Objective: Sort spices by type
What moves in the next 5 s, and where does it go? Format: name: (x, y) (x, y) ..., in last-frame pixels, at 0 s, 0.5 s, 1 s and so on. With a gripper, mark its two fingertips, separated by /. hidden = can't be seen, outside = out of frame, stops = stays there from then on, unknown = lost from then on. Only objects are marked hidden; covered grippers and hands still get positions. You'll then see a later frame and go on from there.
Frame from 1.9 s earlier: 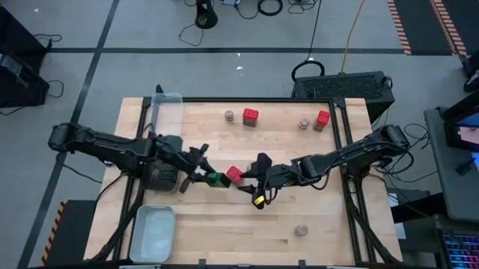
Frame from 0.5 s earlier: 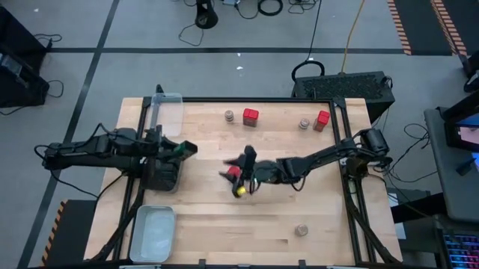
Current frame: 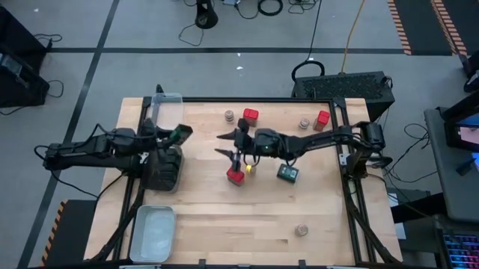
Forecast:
dark spice tin with green lid: (181, 134) (175, 129) (175, 138) (167, 167) (178, 158) (189, 148) (192, 148) (194, 148) stops
robot's left gripper: (179, 131)/(181, 136) (172, 127)/(175, 131) (174, 137)/(176, 141) (168, 164)/(168, 168) (181, 150)/(181, 155) (188, 145)/(188, 151) (193, 145)/(193, 152) stops
robot's right gripper: (215, 148)/(217, 138) (217, 131)/(220, 121) (217, 120)/(219, 110) (217, 141)/(216, 132) (212, 155)/(210, 145) (208, 149)/(208, 136) (208, 155)/(208, 140) (208, 153)/(207, 138) (205, 154)/(205, 139) stops

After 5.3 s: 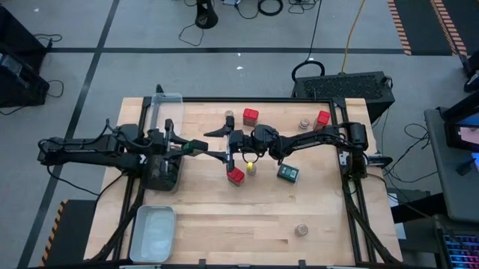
dark spice tin with green lid: (196, 147) (196, 147) (199, 149) (201, 149) (201, 148) (201, 148) (203, 150) (205, 152) stops
robot's left gripper: (194, 145)/(194, 152) (194, 145)/(194, 152) (197, 146)/(196, 153) (199, 145)/(199, 152) (199, 145)/(199, 152) (200, 144)/(199, 153) (193, 134)/(193, 149) (211, 145)/(208, 159) (213, 147)/(211, 161) (209, 140)/(207, 154) (208, 144)/(207, 157)
robot's right gripper: (204, 150)/(204, 135) (204, 150)/(204, 135) (204, 151)/(204, 135) (204, 152)/(204, 138) (204, 151)/(204, 140) (204, 149)/(204, 144) (206, 154)/(206, 149) stops

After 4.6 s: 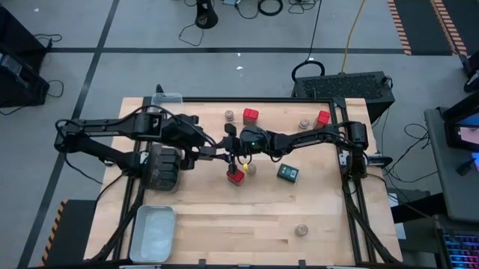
dark spice tin with green lid: (207, 153) (207, 154) (207, 154) (202, 152) (196, 149) (182, 149) (159, 153) (157, 155) (155, 154) (156, 154) (159, 156)
robot's left gripper: (208, 141)/(207, 155) (207, 144)/(206, 158) (207, 145)/(206, 157) (206, 147)/(206, 155) (204, 147)/(204, 154) (177, 133)/(181, 139) (157, 137)/(163, 140) (153, 140)/(159, 142) (150, 133)/(156, 136) (149, 144)/(155, 148) (148, 143)/(155, 145)
robot's right gripper: (209, 155)/(209, 150) (209, 155)/(209, 150) (209, 155)/(209, 150) (209, 155)/(209, 150) (209, 155)/(209, 146) (215, 151)/(215, 139) stops

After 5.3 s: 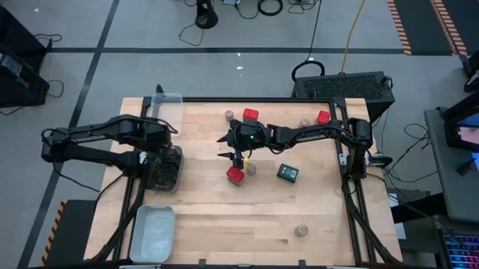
robot's left gripper: (149, 143)/(156, 145) (152, 142)/(159, 145) (150, 141)/(160, 145) (152, 148)/(163, 155) (164, 146)/(170, 150) (190, 135)/(193, 140) (191, 136)/(192, 142) (194, 138)/(195, 149) (198, 139)/(199, 155) stops
robot's right gripper: (218, 154)/(217, 142) (218, 154)/(217, 142) (218, 154)/(217, 142) (218, 154)/(217, 142) (219, 155)/(219, 143) (245, 160)/(246, 150) (276, 176)/(281, 166) (288, 179)/(292, 168) (289, 179)/(295, 164) stops

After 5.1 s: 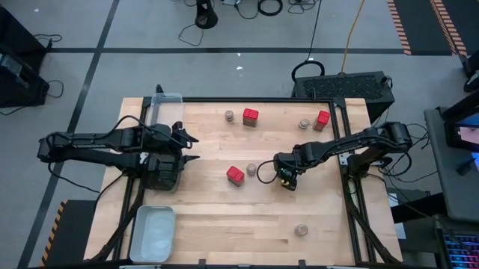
dark spice tin with green lid: (287, 173) (288, 173) (282, 173) (260, 169) (237, 175) (233, 181) (231, 183) stops
robot's left gripper: (199, 141)/(200, 157) (199, 142)/(200, 157) (201, 143)/(201, 158) (207, 146)/(203, 163) (216, 162)/(208, 179) (226, 169)/(217, 186) (229, 175)/(219, 190) (231, 175)/(223, 189) stops
robot's right gripper: (286, 179)/(292, 165) (290, 180)/(295, 167) (286, 181)/(289, 171) (263, 176)/(265, 164) (239, 183)/(235, 170) (236, 191)/(232, 180) (235, 192)/(231, 180) (234, 191)/(230, 180) (234, 191)/(230, 180) (235, 191)/(230, 180) (235, 186)/(229, 172)

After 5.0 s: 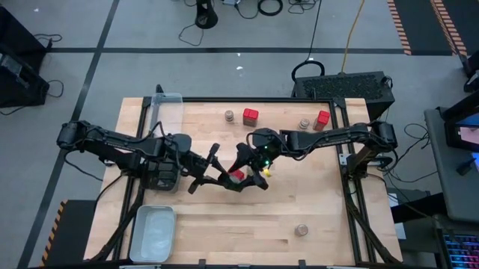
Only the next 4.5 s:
dark spice tin with green lid: (229, 182) (212, 172) (191, 169) (169, 167) (156, 166) (155, 166) (155, 167) (156, 169) stops
robot's left gripper: (229, 178)/(224, 186) (218, 164)/(216, 173) (190, 161)/(192, 167) (168, 159)/(174, 163) (152, 137)/(159, 140) (150, 131)/(158, 134) (149, 141)/(156, 143) stops
robot's right gripper: (235, 186)/(229, 172) (242, 161)/(240, 145) (242, 159)/(240, 144) (243, 160)/(240, 144) (243, 160)/(240, 144) (246, 162)/(243, 146) (248, 165)/(245, 150) stops

